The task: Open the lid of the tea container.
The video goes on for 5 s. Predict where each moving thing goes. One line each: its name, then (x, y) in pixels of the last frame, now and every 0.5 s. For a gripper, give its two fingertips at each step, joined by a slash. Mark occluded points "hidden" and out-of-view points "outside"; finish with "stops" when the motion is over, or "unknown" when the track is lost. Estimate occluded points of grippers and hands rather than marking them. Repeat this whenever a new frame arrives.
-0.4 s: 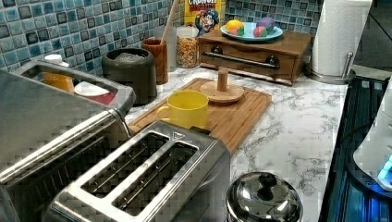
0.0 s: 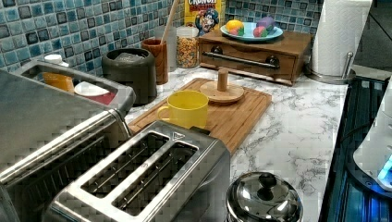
black robot gripper: outside outside outside (194, 34)/(225, 29) (200, 49)/(231, 45) (206, 64)/(235, 60) (209, 69)/(238, 65) (210, 73)/(240, 70) (213, 86)/(241, 82) (218, 90)/(236, 87) (220, 90)/(233, 87)

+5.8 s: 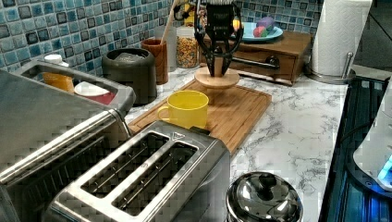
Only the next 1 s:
round wooden lid with handle: (217, 75) (211, 49) (208, 34)
black robot gripper: (213, 77)/(223, 75) (207, 50)/(218, 48) (203, 34)/(215, 33)

